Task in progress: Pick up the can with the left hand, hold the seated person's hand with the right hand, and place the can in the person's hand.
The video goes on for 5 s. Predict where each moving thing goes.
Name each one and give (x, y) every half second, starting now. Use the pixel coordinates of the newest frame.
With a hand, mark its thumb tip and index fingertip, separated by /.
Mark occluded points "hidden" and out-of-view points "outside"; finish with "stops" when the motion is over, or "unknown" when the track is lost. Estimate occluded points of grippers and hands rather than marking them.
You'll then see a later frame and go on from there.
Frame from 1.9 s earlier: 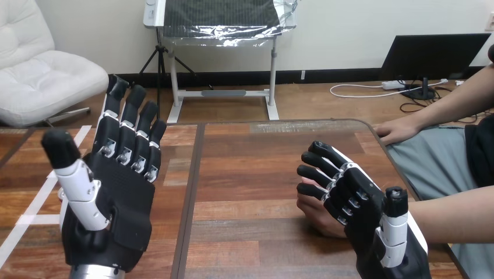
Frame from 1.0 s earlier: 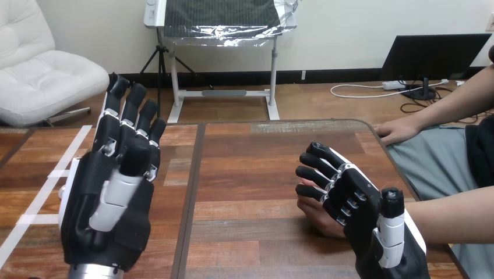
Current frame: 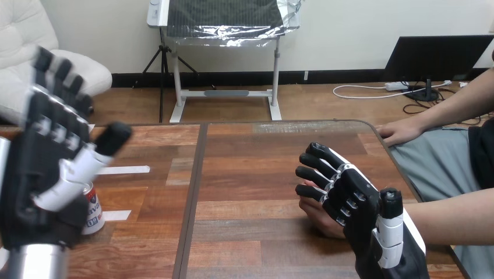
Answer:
left robot hand: (123, 127)/(44, 50) (111, 105)/(19, 25) (109, 89)/(5, 5) (91, 75)/(4, 1) (70, 85)/(16, 25) (71, 108)/(26, 53) (81, 127)/(29, 73) (90, 146)/(33, 92) (96, 160)/(36, 104) (102, 172)/(39, 114) (105, 178)/(40, 118)

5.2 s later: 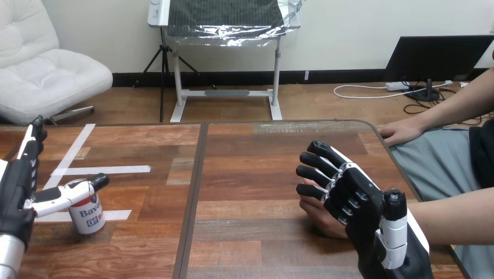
left robot hand: (105, 179)/(40, 118) (108, 186)/(44, 124) (109, 193)/(46, 131) (109, 196)/(48, 137) (111, 200)/(51, 142) (113, 203)/(54, 147) (117, 206)/(60, 151) (121, 208)/(67, 154) (122, 209)/(69, 156) (121, 208)/(70, 157) (119, 210)/(73, 163)

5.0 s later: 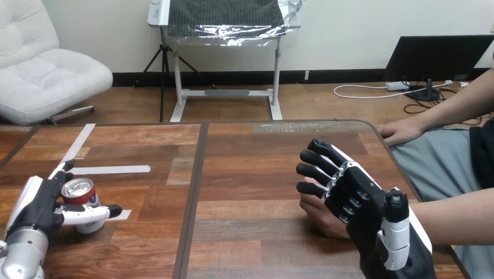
left robot hand: (119, 210)/(73, 163) (116, 214)/(77, 172) (113, 215)/(80, 176) (110, 214)/(78, 177) (107, 213)/(76, 178) (106, 210)/(77, 176) (104, 208)/(76, 176) (103, 205)/(77, 174) (103, 203)/(77, 172) stops

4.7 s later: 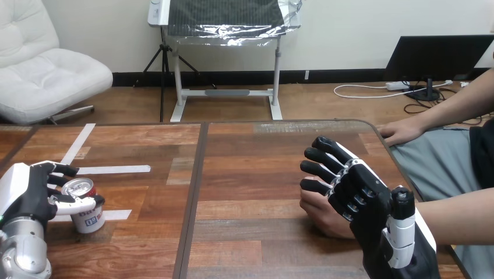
left robot hand: (103, 200)/(77, 171) (103, 199)/(77, 171) (103, 199)/(77, 170) (105, 198)/(79, 170) (106, 199)/(80, 170) (106, 201)/(80, 171) (106, 205)/(77, 176) (105, 209)/(73, 179) stops

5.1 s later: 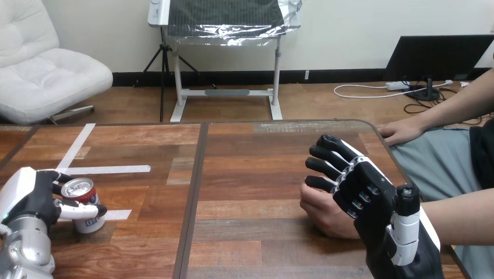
red and white can: (83, 207) (83, 205) (82, 204) (82, 203) (83, 205) (88, 205) (98, 195) (108, 179) (118, 158) (128, 137) (137, 129)
left robot hand: (105, 210)/(72, 180) (106, 205)/(74, 178) (105, 203)/(74, 177) (106, 203)/(74, 176) (107, 204)/(74, 178) (111, 204)/(79, 179) (120, 195)/(90, 168) (130, 180)/(100, 150) (140, 161)/(109, 126) (152, 143)/(122, 105) (161, 136)/(131, 95)
right robot hand: (408, 189)/(319, 141) (409, 187)/(319, 138) (409, 187)/(320, 137) (409, 187)/(320, 136) (404, 188)/(318, 138) (370, 196)/(312, 142) (351, 192)/(326, 130) (346, 196)/(343, 127) (351, 198)/(358, 129) (357, 201)/(365, 129) (359, 216)/(361, 142)

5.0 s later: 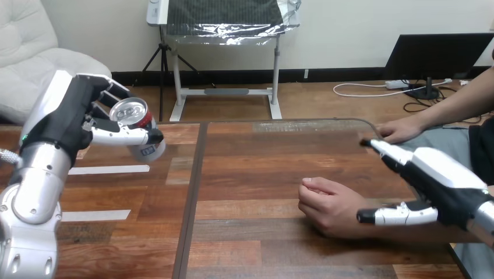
red and white can: (137, 129) (140, 126) (142, 123) (144, 121) (147, 120) stops
left robot hand: (161, 136)/(131, 95) (164, 132)/(136, 92) (166, 130)/(140, 89) (168, 128)/(143, 87) (171, 127)/(145, 86) (172, 127)/(147, 85) (172, 127)/(147, 85) (173, 127)/(147, 84) (173, 126)/(147, 84) (173, 128)/(148, 86) (173, 129)/(149, 88)
right robot hand: (359, 216)/(361, 142) (363, 232)/(358, 157) (365, 245)/(356, 168) (367, 250)/(356, 170) (377, 253)/(360, 176) (379, 251)/(365, 185) (377, 250)/(367, 190) (376, 248)/(369, 194) (374, 247)/(371, 197) (369, 247)/(371, 199) (365, 247)/(370, 201)
human hand on the left: (303, 181)/(311, 193) (304, 182)/(312, 193) (305, 182)/(312, 193) (306, 182)/(314, 193) (307, 181)/(315, 193) (307, 182)/(314, 193) (305, 183)/(314, 194) (303, 184)/(314, 195) (302, 185)/(313, 197) (300, 187)/(312, 200) (299, 188)/(310, 203)

